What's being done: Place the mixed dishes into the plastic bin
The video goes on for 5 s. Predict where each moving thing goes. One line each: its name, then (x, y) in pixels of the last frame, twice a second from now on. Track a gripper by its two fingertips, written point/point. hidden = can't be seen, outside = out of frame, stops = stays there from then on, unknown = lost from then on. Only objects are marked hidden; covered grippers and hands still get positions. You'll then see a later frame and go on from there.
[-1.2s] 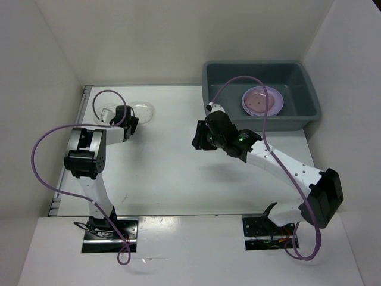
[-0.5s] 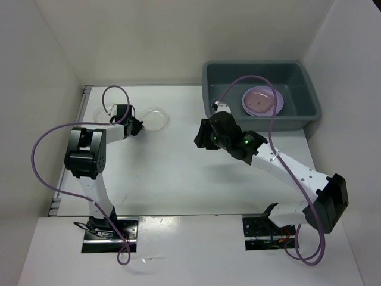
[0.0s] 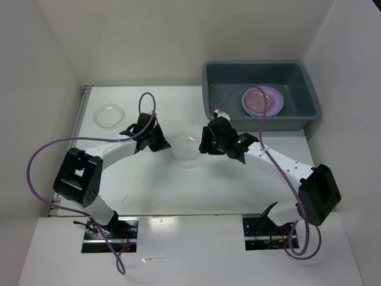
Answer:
clear plastic plate: (185, 147) (192, 163) (193, 163) (192, 159) (241, 85) (258, 98) stops
clear plastic plate: (109, 116) (109, 116) (109, 116) (109, 116) hidden (109, 116) (109, 116) (109, 116) (109, 116) (112, 113) (138, 106)
robot's left gripper: (170, 146)/(170, 146) (176, 160)/(176, 160) (179, 160)/(179, 160) (164, 153)/(181, 148) (119, 122)/(134, 110) (109, 144)/(122, 131) (103, 144)/(115, 130) (92, 148)/(98, 131) (98, 138)/(99, 126) (102, 124)/(102, 124) (130, 111)/(130, 111)
robot's right gripper: (200, 148)/(210, 148) (207, 155)/(213, 156) (205, 162)/(208, 163) (206, 153)/(206, 153) (253, 90)/(253, 90) (279, 108)/(279, 108) (271, 95)/(280, 101) (249, 91)/(259, 96) (247, 120)/(257, 124) (246, 125)/(256, 130) (222, 127)/(232, 131)

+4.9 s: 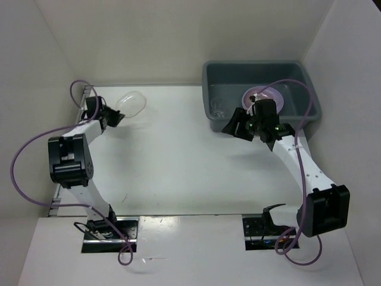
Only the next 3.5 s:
clear plastic plate: (131, 104) (188, 120) (193, 123) (194, 117) (234, 78) (259, 89) (261, 100) (261, 100)
robot's left gripper: (123, 116)/(123, 116) (176, 127)/(176, 127) (181, 131)/(181, 131) (178, 131)/(190, 120) (159, 116)/(168, 103) (153, 131)/(162, 118) (149, 131)/(160, 119) (134, 132)/(148, 122)
robot's right gripper: (223, 130)/(233, 134) (211, 115)/(220, 118) (205, 120)/(209, 121) (210, 121)/(210, 121) (250, 81)/(250, 81) (273, 93)/(273, 93) (272, 86)/(284, 94) (281, 79)/(300, 90)

